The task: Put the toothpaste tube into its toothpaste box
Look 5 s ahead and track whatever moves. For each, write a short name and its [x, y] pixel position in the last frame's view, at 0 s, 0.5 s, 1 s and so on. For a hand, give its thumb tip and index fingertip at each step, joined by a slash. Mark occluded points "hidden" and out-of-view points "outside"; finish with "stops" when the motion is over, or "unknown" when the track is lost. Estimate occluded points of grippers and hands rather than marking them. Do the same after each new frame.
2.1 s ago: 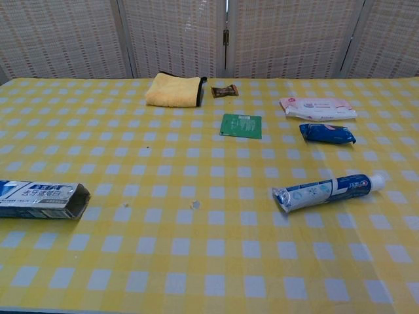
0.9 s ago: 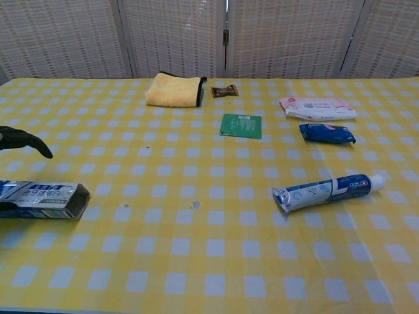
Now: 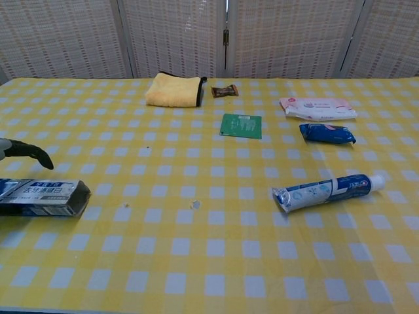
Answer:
blue and white toothpaste box: [20, 198] [21, 196] [23, 194] [22, 194] [23, 190] [29, 187] [23, 185] [14, 183] [10, 181] [4, 175] [1, 174]
toothpaste tube with white cap: [329, 192] [329, 192] [329, 192] [329, 192] [329, 192] [329, 192] [329, 192] [329, 192] [327, 192] [326, 192] [319, 191]
left robot hand: [21, 211]/[52, 168] [22, 213]/[49, 176] [21, 210]/[40, 178] [22, 206]/[36, 179] [25, 202]/[36, 175] [27, 202]/[40, 172] [20, 201]/[33, 170] [12, 198]/[23, 167] [7, 197]/[18, 166] [0, 192]/[9, 161] [0, 190]/[1, 160]
right robot hand: outside outside outside outside outside outside [393, 178]/[381, 153] [350, 196]/[327, 175] [323, 200]/[300, 181] [311, 206]/[290, 184] [301, 205]/[281, 184]

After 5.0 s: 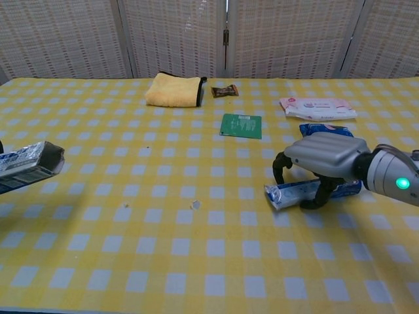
blue and white toothpaste box: [1, 174] [1, 175] [3, 178] [22, 174] [64, 158] [127, 152] [152, 143] [170, 142] [174, 143] [177, 135] [178, 125]
toothpaste tube with white cap: [319, 191] [317, 171] [315, 136] [298, 70] [274, 12] [270, 2] [254, 3] [248, 0] [238, 0] [225, 0] [208, 0]
left robot hand: [0, 190]/[1, 160] [0, 192]/[1, 161] [2, 195]/[4, 163] [19, 189]/[27, 155] [71, 167]/[71, 127] [130, 166]/[128, 122] [153, 158]/[147, 108] [169, 158]/[159, 103] [175, 156]/[163, 105] [180, 149]/[166, 98] [179, 139]/[162, 89]
right robot hand: [301, 205]/[281, 184] [296, 179]/[284, 156] [295, 138]/[289, 109] [290, 56]/[303, 17] [282, 0]/[298, 0] outside outside outside outside outside outside

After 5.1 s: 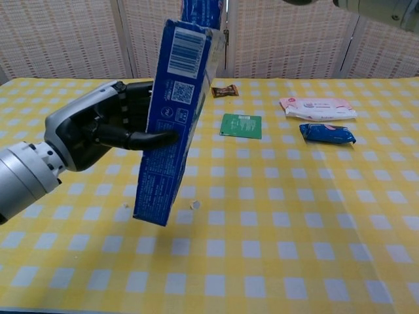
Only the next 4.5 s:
blue and white toothpaste box: [178, 122] [166, 111] [162, 109] [161, 106] [147, 102] [124, 131] [92, 158] [102, 184] [111, 193] [115, 192]
toothpaste tube with white cap: [205, 0] [187, 0] [183, 0] [170, 82] hidden hidden hidden hidden hidden hidden
left robot hand: [178, 137]/[161, 88] [162, 122]/[143, 80] [160, 120]/[141, 78] [159, 119]/[139, 77] [147, 119]/[129, 74] [125, 146]/[119, 94] [94, 170]/[98, 130] [106, 196]/[114, 164] [108, 203]/[127, 146] outside
right robot hand: outside outside outside outside outside outside [349, 2]/[360, 0] [352, 8]/[363, 0] [368, 5]/[379, 0] outside

